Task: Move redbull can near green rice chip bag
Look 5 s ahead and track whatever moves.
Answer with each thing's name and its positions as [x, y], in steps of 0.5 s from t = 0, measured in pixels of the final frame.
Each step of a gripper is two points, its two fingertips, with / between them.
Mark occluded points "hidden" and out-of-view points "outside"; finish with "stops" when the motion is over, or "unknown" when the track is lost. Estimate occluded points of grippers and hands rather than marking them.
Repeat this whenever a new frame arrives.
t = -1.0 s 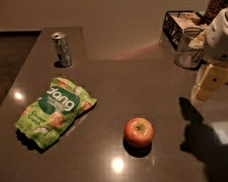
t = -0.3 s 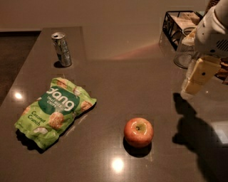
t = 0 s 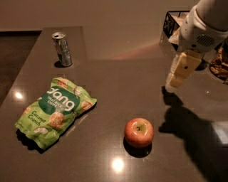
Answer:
redbull can: [62, 49] [62, 49] [62, 49] [62, 49] [62, 49] [62, 49] [62, 49] [61, 50] [59, 51] [61, 53] [65, 56]
robot gripper: [170, 90]/[169, 41] [140, 84]/[143, 41] [111, 80]/[118, 41] [92, 76]/[102, 41] [76, 70]/[88, 37] [63, 63]/[78, 33] [53, 60]/[69, 32] [49, 58]/[64, 34] [53, 54]/[61, 41] [55, 57]/[63, 43] [60, 60]/[68, 46]

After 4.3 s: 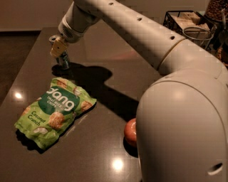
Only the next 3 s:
redbull can: [60, 52] [64, 55] [68, 58] [72, 62] [74, 67] stops
robot gripper: [54, 56]/[62, 42] [58, 59]/[66, 45] [63, 62]/[70, 48] [67, 66]/[74, 51] [69, 71]/[77, 55] [67, 75]/[78, 50] [64, 80]/[79, 45]

